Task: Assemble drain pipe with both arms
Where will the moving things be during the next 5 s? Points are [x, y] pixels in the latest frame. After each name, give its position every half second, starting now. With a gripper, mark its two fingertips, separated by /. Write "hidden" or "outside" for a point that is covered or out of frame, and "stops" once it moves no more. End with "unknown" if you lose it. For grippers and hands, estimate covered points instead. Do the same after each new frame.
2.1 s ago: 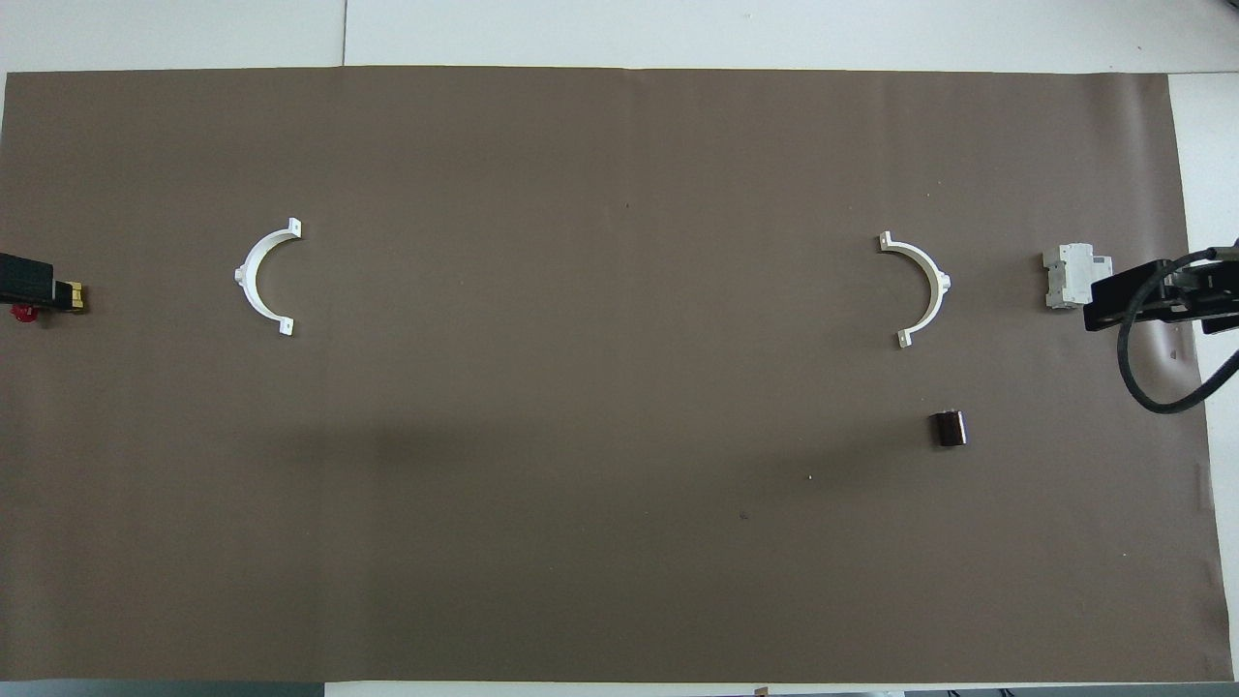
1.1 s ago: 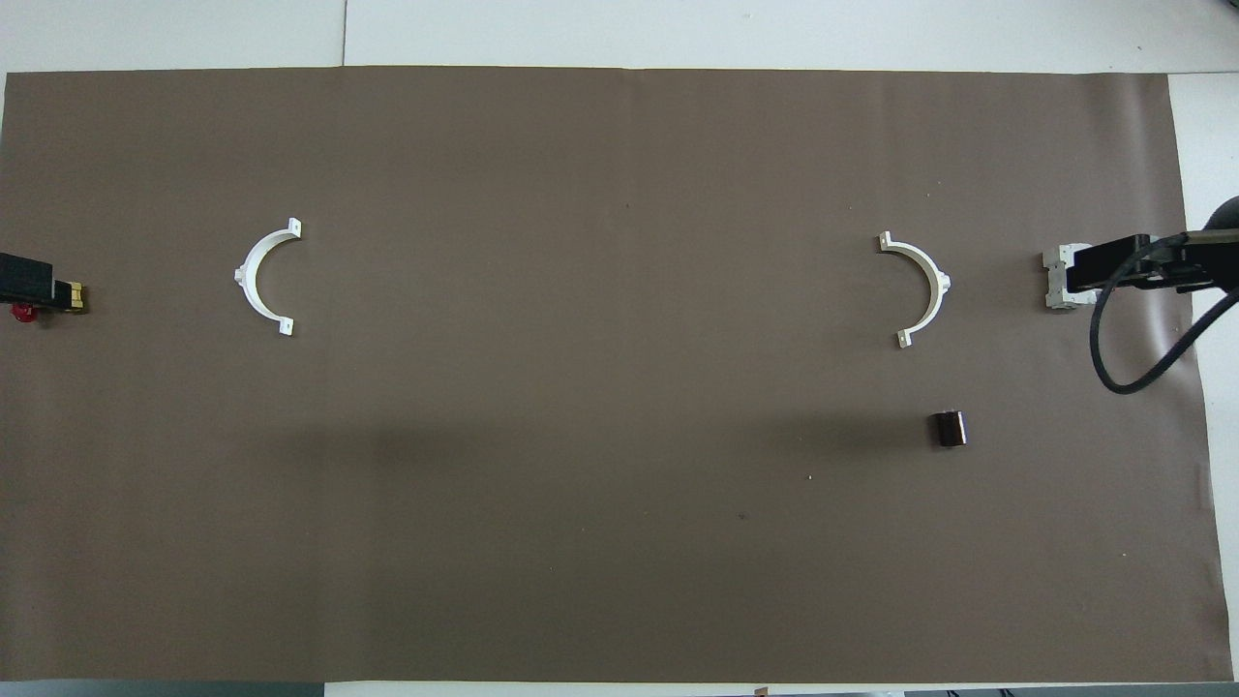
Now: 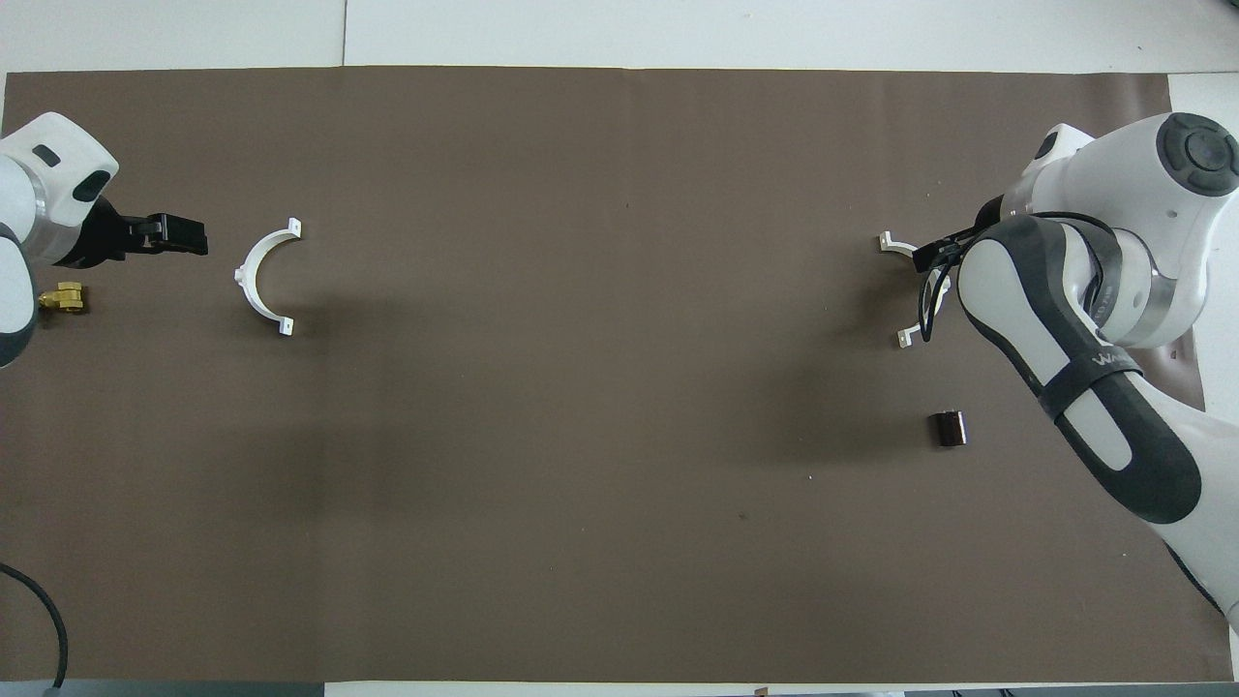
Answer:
white half-ring pipe clamp: [267, 277] [267, 277] [267, 277] [268, 274] [266, 270] [257, 269] [288, 266] [374, 264] [490, 274] [527, 288] [545, 300]
white half-ring pipe clamp: [916, 288] [916, 288] [916, 288] [915, 290] [909, 287] [827, 270] [700, 274] [613, 295] [619, 303] stops
robot's left gripper: [195, 243]/[116, 249] [240, 253]/[171, 258] [271, 269]/[218, 271] [257, 267]/[237, 268] [253, 269]/[238, 270] [233, 270]/[218, 270] [269, 264]/[253, 266] [373, 270]/[357, 273] [472, 275]/[456, 277] [505, 287]/[490, 288] [525, 297]/[511, 298]
robot's right gripper: [970, 247]/[918, 262] [962, 266]/[919, 280] [956, 272]/[920, 284] [947, 278]/[925, 285] [942, 279]/[929, 283] [865, 252]/[849, 254] [695, 284]/[679, 283] [650, 293]/[635, 293] [650, 300]/[636, 300] [654, 307]/[629, 309] [684, 291]/[616, 294]

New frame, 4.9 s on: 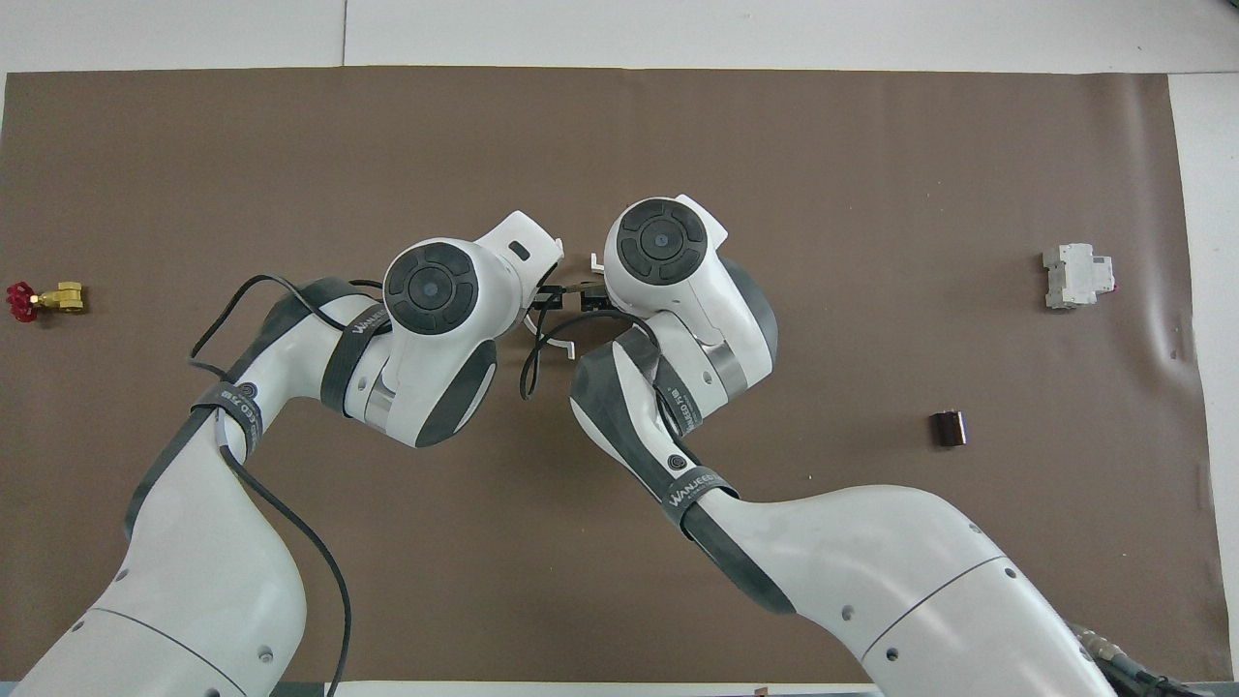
robot's left gripper: [525, 298]/[511, 298] [532, 296]/[518, 296] [536, 293]/[522, 293] [546, 303]/[532, 302] [547, 303]/[533, 303] [548, 304]/[534, 303] [549, 304]/[535, 304] [549, 304]/[534, 304] [566, 305]/[517, 303] [521, 270]/[451, 274] [349, 238]/[269, 244]
robot's right gripper: [678, 294]/[611, 297] [784, 250]/[712, 255] [901, 242]/[821, 247] [1053, 264]/[961, 268] [1147, 313]/[1046, 317] [1152, 334]/[1049, 339] [1136, 318]/[1037, 325] [1130, 316]/[1032, 323] [1145, 314]/[1047, 320] [1162, 312]/[1063, 315] [1192, 312]/[1090, 313]

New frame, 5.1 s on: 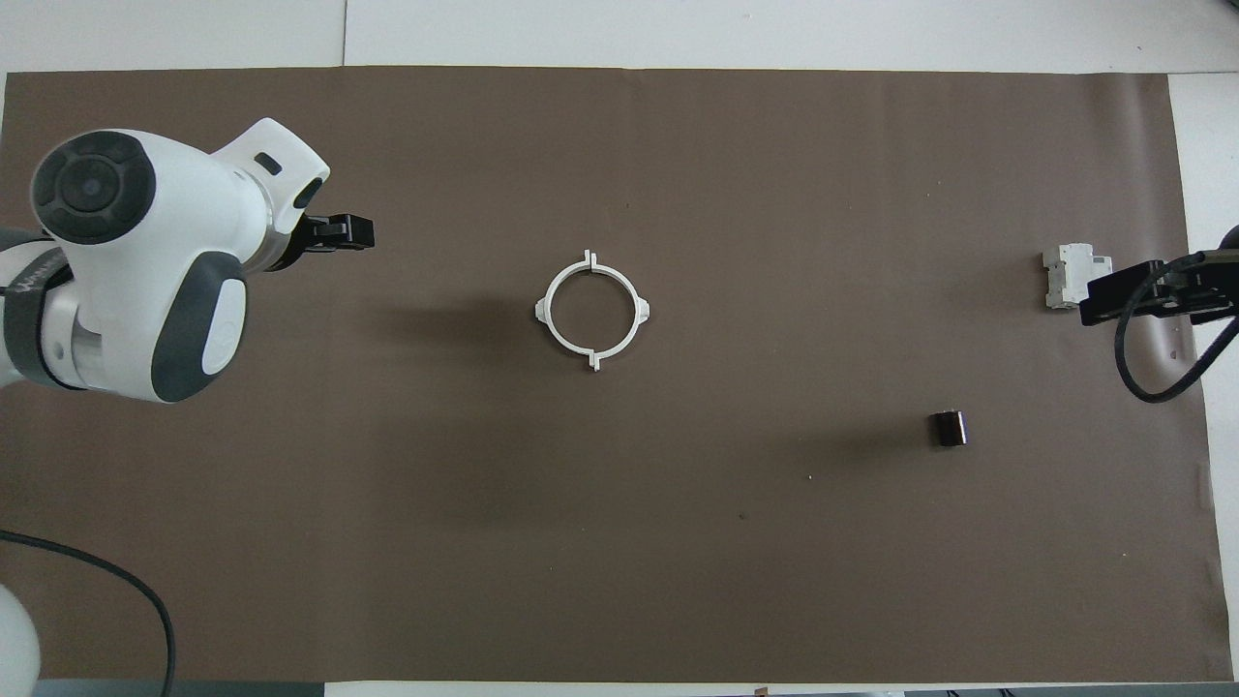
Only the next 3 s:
robot's left gripper: [319, 238]/[238, 243] [214, 253]/[125, 252] [142, 265]/[49, 268] [96, 276]/outside [84, 285]/outside [85, 304]/outside [81, 303]/outside

